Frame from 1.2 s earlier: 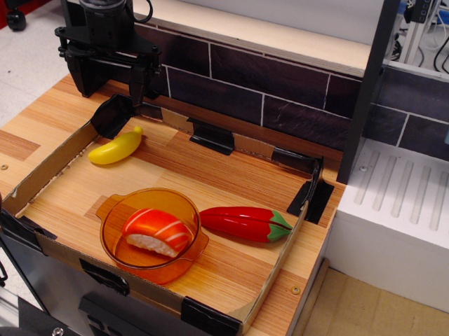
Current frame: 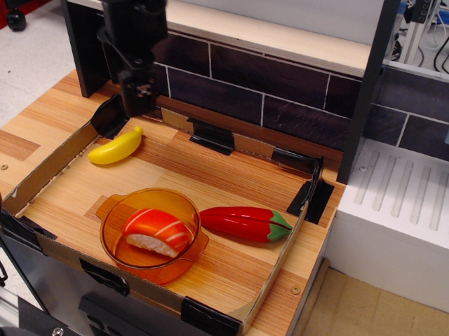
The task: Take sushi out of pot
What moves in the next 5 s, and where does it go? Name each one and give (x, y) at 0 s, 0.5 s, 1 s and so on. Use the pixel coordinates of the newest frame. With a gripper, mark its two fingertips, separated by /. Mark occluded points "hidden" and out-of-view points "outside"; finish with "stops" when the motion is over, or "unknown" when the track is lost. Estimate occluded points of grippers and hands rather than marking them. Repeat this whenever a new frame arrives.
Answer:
salmon sushi toy: (156, 232) (156, 232) (156, 232) (156, 232) (154, 236) (155, 206) (157, 177) (158, 147) (170, 136) (184, 145) (190, 151)
black robot gripper: (141, 114)/(126, 85) (116, 152)/(128, 112) (110, 199)/(134, 151) (125, 244)/(152, 194) (134, 263)/(161, 214) (138, 229)/(161, 188) (142, 194)/(160, 161) (146, 160)/(159, 134) (163, 147)/(170, 124) (179, 155)/(186, 133) (180, 154)/(187, 129)

